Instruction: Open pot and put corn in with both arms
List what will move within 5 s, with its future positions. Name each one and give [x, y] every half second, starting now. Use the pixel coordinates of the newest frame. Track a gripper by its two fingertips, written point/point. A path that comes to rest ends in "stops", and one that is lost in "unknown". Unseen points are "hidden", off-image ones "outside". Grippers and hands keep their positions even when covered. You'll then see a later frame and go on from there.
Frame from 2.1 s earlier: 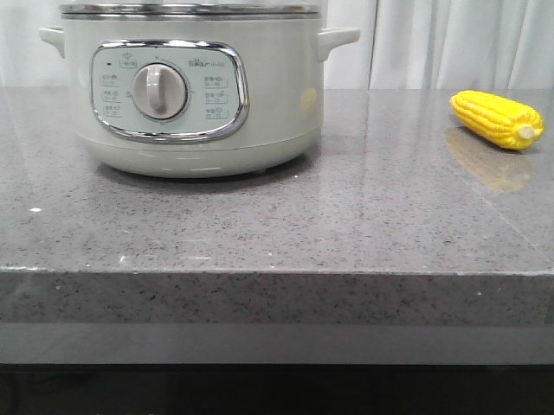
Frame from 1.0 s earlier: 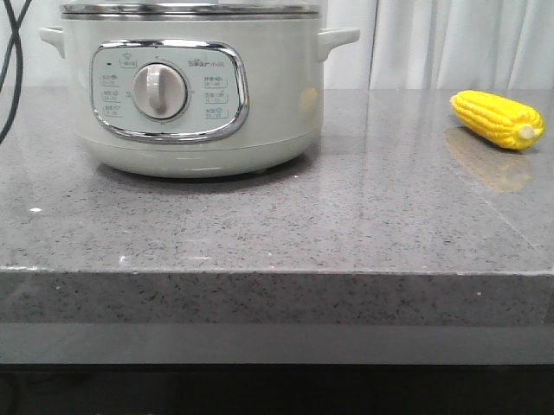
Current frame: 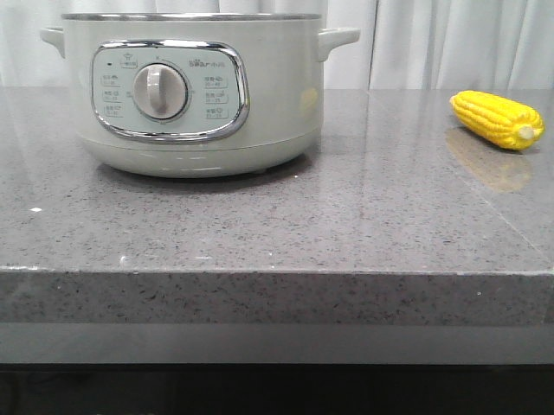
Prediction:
robot's right gripper: outside outside outside outside [501, 74]/outside [486, 120]/[537, 121] [495, 123]/[532, 124] outside/[536, 4] outside outside [224, 15]/[261, 23]

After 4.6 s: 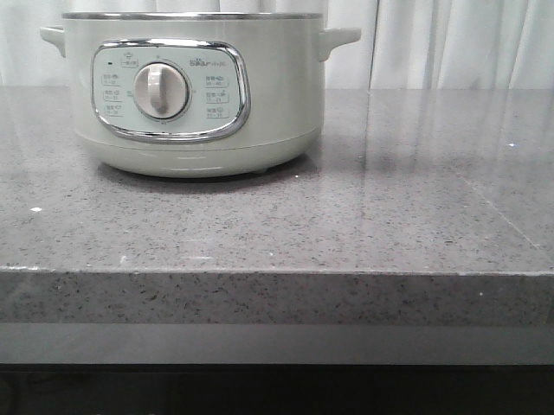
robot's right gripper: outside [223, 14]/[261, 23] outside outside outside outside stops

